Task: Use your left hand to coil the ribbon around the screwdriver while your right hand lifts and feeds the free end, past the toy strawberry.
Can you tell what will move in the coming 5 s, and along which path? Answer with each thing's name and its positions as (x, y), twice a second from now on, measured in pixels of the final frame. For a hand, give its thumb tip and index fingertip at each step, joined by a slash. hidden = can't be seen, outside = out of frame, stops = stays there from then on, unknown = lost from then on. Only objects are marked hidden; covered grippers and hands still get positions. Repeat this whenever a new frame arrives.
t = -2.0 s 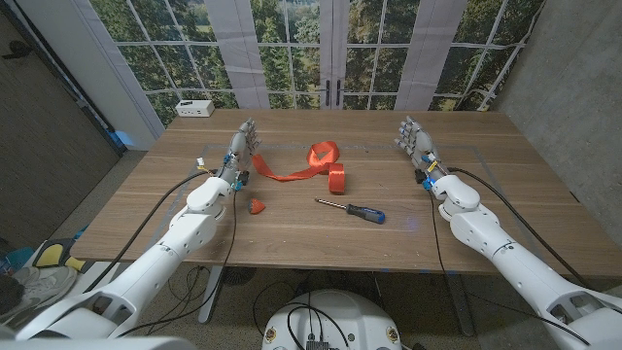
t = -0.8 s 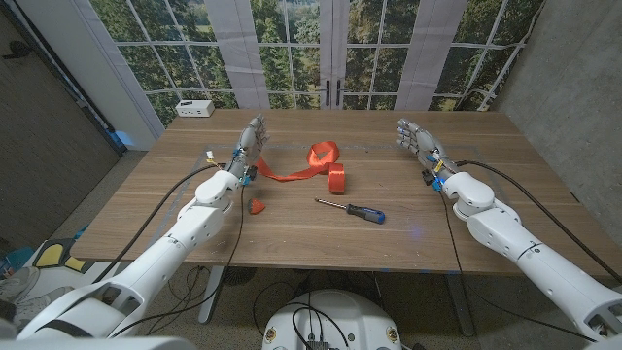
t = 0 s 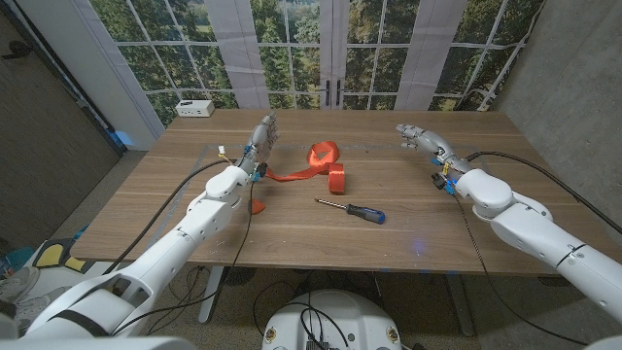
left robot hand: (272, 118)/(273, 113) (280, 116)/(281, 110) (285, 114)/(286, 108) (288, 114)/(290, 107) (290, 114)/(292, 107) stops
right robot hand: (399, 133)/(397, 126) (394, 136)/(396, 131) (391, 143)/(395, 136) (390, 150)/(395, 141) (388, 155)/(393, 144) (385, 161)/(391, 148) (381, 168)/(387, 155) (377, 176)/(383, 161) (374, 184)/(380, 168) (372, 193)/(377, 175) (370, 201)/(373, 183)

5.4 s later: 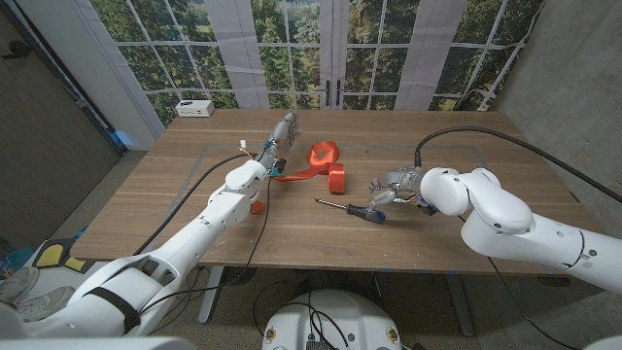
blue and black screwdriver: (356, 211) (356, 211) (356, 211) (355, 210) (355, 209) (354, 212) (354, 212) (356, 202) (363, 190) (371, 183) (379, 178)
left robot hand: (294, 116)/(296, 109) (295, 116)/(297, 109) (295, 116)/(297, 109) (295, 115)/(297, 108) (294, 114)/(296, 107) (295, 114)/(297, 107) (296, 114)/(297, 107) (298, 113)/(298, 107) (304, 112)/(300, 108) (313, 115)/(304, 111) (320, 122)/(305, 114)
right robot hand: (368, 208)/(370, 189) (368, 214)/(370, 194) (369, 217)/(369, 198) (374, 217)/(370, 199) (378, 215)/(373, 199) (379, 216)/(372, 200) (377, 214)/(370, 198) (380, 205)/(374, 188) (387, 196)/(383, 179) (396, 192)/(393, 173) (404, 189)/(402, 169)

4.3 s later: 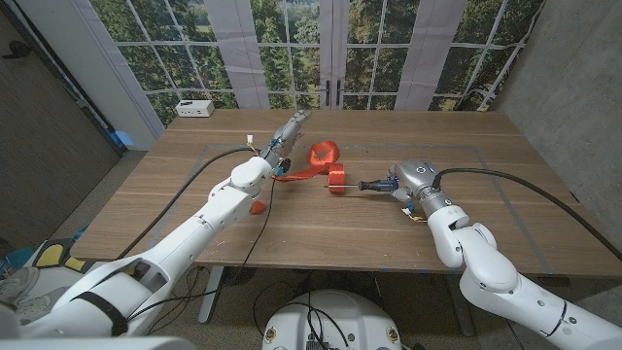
blue and black screwdriver: (367, 186) (376, 180) (383, 173) (388, 165) (391, 161) stops
left robot hand: (310, 112)/(303, 110) (317, 119)/(305, 113) (325, 127)/(307, 118) (332, 137)/(308, 125) (338, 146)/(309, 131) (342, 153)/(312, 137) (346, 160)/(316, 144) (350, 165)/(319, 149) (354, 168)/(325, 153) (355, 172)/(326, 156) (354, 176)/(326, 160)
right robot hand: (393, 193)/(389, 175) (401, 190)/(398, 171) (408, 185)/(407, 165) (412, 179)/(413, 159) (415, 176)/(416, 155) stops

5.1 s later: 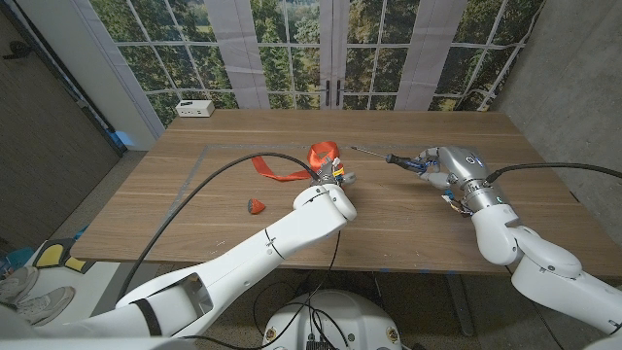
blue and black screwdriver: (395, 159) (396, 158) (394, 163) (393, 164) (392, 161) (392, 157) (388, 154) (382, 150) (371, 146) (361, 142) (352, 140)
red ribbon roll: (314, 167) (314, 167) (311, 166) (310, 165) (308, 162) (306, 156) (306, 147) (307, 137) (313, 128) (319, 120) (324, 117)
left robot hand: (354, 177)/(327, 161) (351, 177)/(328, 164) (339, 176)/(322, 164) (334, 173)/(319, 161) (330, 163)/(316, 152) (326, 149)/(310, 137) (324, 132)/(308, 120) (322, 116)/(307, 102) (327, 102)/(312, 88) (333, 90)/(318, 75) (339, 82)/(322, 66)
right robot hand: (420, 175)/(420, 156) (420, 175)/(420, 155) (420, 173)/(416, 155) (419, 172)/(414, 155) (418, 169)/(413, 152) (416, 167)/(412, 151) (412, 164)/(408, 148) (405, 161)/(401, 145) (394, 157)/(390, 142) (384, 153)/(380, 137) (376, 151)/(373, 134)

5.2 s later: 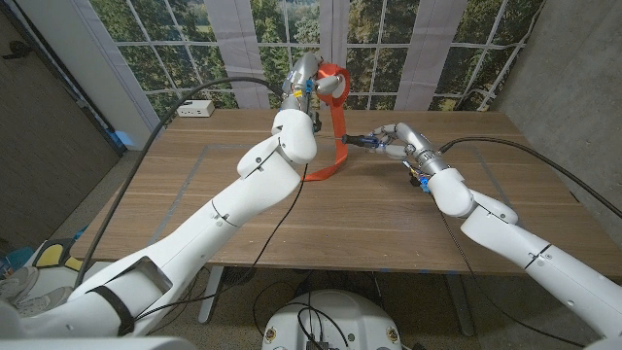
blue and black screwdriver: (350, 140) (348, 134) (351, 127) (357, 116) (361, 107) (365, 101) (370, 96) (373, 92) (375, 89) (360, 92) (354, 98)
red ribbon roll: (326, 117) (328, 117) (328, 119) (328, 121) (333, 126) (335, 129) (337, 130) (335, 131) (330, 130) (322, 132) (316, 129)
left robot hand: (341, 80)/(323, 64) (343, 80)/(323, 65) (340, 82)/(320, 67) (340, 86)/(321, 71) (349, 95)/(331, 80) (348, 110)/(331, 95) (344, 126)/(327, 112) (334, 135)/(318, 123) (316, 135)/(300, 125) (306, 128)/(290, 118) (297, 115)/(281, 106)
right robot hand: (374, 150)/(371, 133) (374, 144)/(370, 128) (376, 137)/(373, 123) (381, 129)/(381, 113) (383, 122)/(383, 106) (386, 119)/(387, 104) (388, 117)/(391, 102) (389, 114)/(393, 100) (387, 111)/(392, 98) (382, 115)/(380, 97) (379, 117)/(375, 99)

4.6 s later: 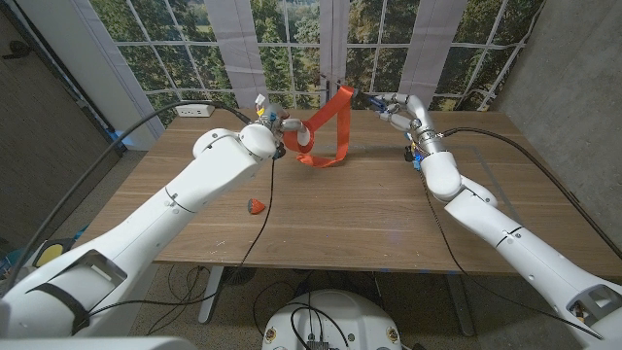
blue and black screwdriver: (357, 93) (354, 99) (348, 106) (339, 115) (331, 124) (330, 130) (330, 132) (331, 132) (334, 129) (337, 126) (344, 118)
red ribbon roll: (320, 132) (315, 129) (310, 124) (306, 120) (303, 114) (307, 103) (314, 96) (323, 92) (335, 92) (347, 93) (354, 105)
left robot hand: (304, 126)/(289, 117) (296, 112)/(279, 103) (291, 99)/(273, 90) (292, 85)/(274, 75) (293, 70)/(275, 60) (299, 54)/(280, 42) (313, 44)/(292, 30) (328, 40)/(306, 26) (346, 46)/(327, 32) (365, 52)/(347, 38) (372, 74)/(354, 60)
right robot hand: (381, 116)/(377, 97) (379, 118)/(374, 100) (374, 121)/(369, 104) (365, 127)/(360, 110) (357, 134)/(352, 116) (355, 140)/(350, 124) (355, 142)/(353, 127) (355, 143)/(356, 128) (356, 140)/(359, 126) (357, 138)/(362, 124) (364, 131)/(368, 118)

